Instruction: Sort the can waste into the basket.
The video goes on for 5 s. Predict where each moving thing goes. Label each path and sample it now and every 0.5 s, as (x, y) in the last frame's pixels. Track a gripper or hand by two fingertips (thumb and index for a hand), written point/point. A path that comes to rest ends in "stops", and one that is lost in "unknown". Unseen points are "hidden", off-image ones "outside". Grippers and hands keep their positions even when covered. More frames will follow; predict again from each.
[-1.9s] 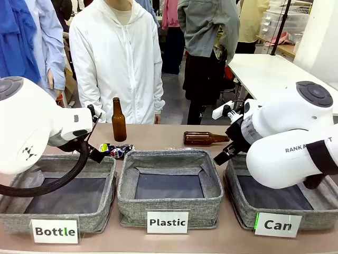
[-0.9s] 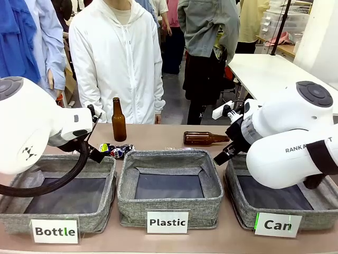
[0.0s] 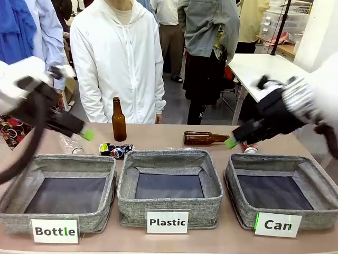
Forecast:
brown glass bottle: (119, 121) (119, 121) (119, 121) (119, 121) (119, 121) (119, 121) (119, 121) (119, 121) (112, 122) (96, 124) (81, 137)
hand on the left: outside outside outside outside outside outside outside outside (120, 119)/(110, 127) (102, 119)/(86, 131) (87, 132)/(66, 147)
hand on the right: (157, 123)/(160, 125) (157, 123)/(160, 125) (157, 122)/(159, 125) (156, 121)/(158, 125) (155, 120)/(157, 123) (154, 119)/(156, 122) (153, 120)/(155, 123) (152, 120)/(153, 124) (151, 120)/(152, 124) stops
robot's left gripper: (90, 138)/(74, 134) outside outside outside outside outside (80, 110)/(66, 107) (90, 113)/(76, 109) (7, 101)/(12, 104) outside outside
robot's right gripper: (247, 144)/(227, 144) (310, 128)/(302, 110) outside outside outside stops

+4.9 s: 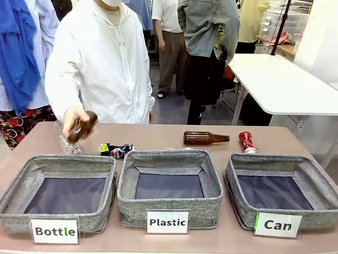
brown glass bottle: (82, 126) (80, 171) (82, 190) (82, 191) stops
hand on the left: (88, 119)/(67, 135) (89, 166)/(67, 182) (89, 168)/(71, 179) (112, 134)/(104, 141) outside outside outside outside outside (179, 135)/(181, 141) (181, 146)/(189, 149)
hand on the right: (149, 120)/(151, 123) (148, 119)/(149, 122) (147, 118)/(148, 122) (146, 118)/(147, 121) (147, 118)/(148, 122) (149, 119)/(150, 122) (150, 120)/(152, 123) (153, 120)/(155, 124) (155, 119)/(156, 122) stops
robot's left gripper: outside outside outside outside (10, 101)/(13, 104) (91, 119)/(87, 109) (108, 130)/(105, 117) (107, 131)/(106, 118) (115, 139)/(118, 124) (78, 122)/(85, 106) outside

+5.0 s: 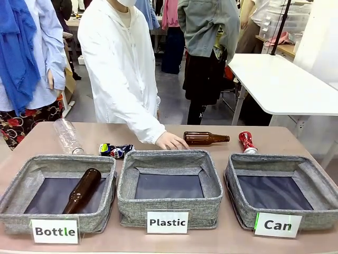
small plastic bottle with pink label: (178, 152) (171, 162) (164, 173) (157, 183) (156, 183) stops
hand on the left: (181, 146)/(189, 149) (176, 151)/(181, 157) (171, 157)/(172, 165) (166, 162)/(164, 173) outside outside outside outside outside (160, 111)/(160, 120) (177, 121)/(182, 126)
hand on the right: (156, 117)/(157, 121) (156, 119)/(157, 122) (156, 120)/(157, 123) (156, 121)/(157, 124) (154, 120)/(155, 124) (152, 120)/(153, 123) (150, 120)/(151, 123) (148, 121)/(150, 124) (150, 120)/(152, 123) (153, 120)/(154, 123) outside
robot's left gripper: outside outside (26, 123)/(32, 112) outside outside (19, 122)/(23, 111) (80, 122)/(85, 109) (95, 134)/(104, 121) (98, 136)/(107, 123) (112, 152)/(121, 139) (82, 127)/(90, 110)

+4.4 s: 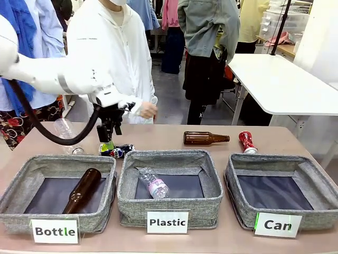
brown glass bottle: (205, 139) (203, 136) (202, 133) (162, 121) (82, 147) (54, 179) (57, 189) (64, 190) (68, 190) stops
hand on the left: (157, 110)/(156, 119) (174, 119)/(178, 125) (191, 129)/(200, 131) (155, 116)/(159, 119) (90, 141)/(71, 148) (68, 163)/(48, 171) (70, 173)/(55, 186) outside outside outside outside
robot's left gripper: (111, 148)/(120, 135) (94, 133)/(103, 117) (27, 153)/(32, 130) (14, 159)/(14, 138) (39, 141)/(44, 120) outside outside outside (39, 124)/(41, 107) (97, 133)/(101, 117) (124, 141)/(130, 128)

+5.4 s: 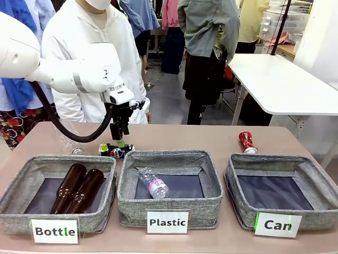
crushed black Pepsi can: (117, 151) (117, 151) (117, 151) (117, 147) (104, 133) (56, 139) (29, 149) (35, 132) (43, 114) hidden hidden
large clear plastic bottle: (69, 137) (69, 137) (69, 137) (69, 137) (69, 137) (69, 137) (69, 137) (77, 132) (118, 130) (163, 148) (172, 168)
hand on the left: outside outside outside outside outside (78, 107)/(71, 112) (77, 119)/(63, 125) (83, 121)/(65, 128) (115, 117)/(103, 127) (152, 127)/(147, 138) (163, 131)/(161, 143)
robot's left gripper: (123, 147)/(129, 135) (116, 154)/(122, 143) (121, 157)/(123, 152) (121, 154)/(122, 154) (114, 142)/(116, 136) (62, 153)/(69, 145) (33, 161)/(40, 152) (31, 140)/(37, 131) (40, 121)/(46, 113) outside outside

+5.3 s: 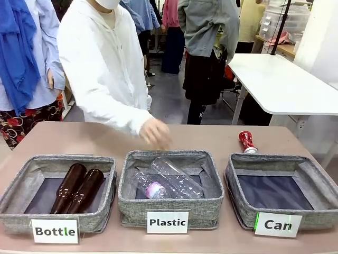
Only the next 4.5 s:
crushed black Pepsi can: hidden (0, 101) (37, 101) (153, 130) (219, 143) (228, 143) (278, 151) (298, 154) (291, 191) (289, 200)
hand on the left: (169, 134)/(169, 147) (124, 123)/(122, 129) outside outside outside outside outside outside outside outside
robot's left gripper: outside outside/(2, 108) (49, 120)/(57, 109) (188, 153)/(192, 142) (227, 158)/(229, 147) (232, 158)/(234, 146) (290, 163)/(290, 154) (307, 169)/(305, 160) (305, 166)/(303, 150) (301, 145)/(297, 125)

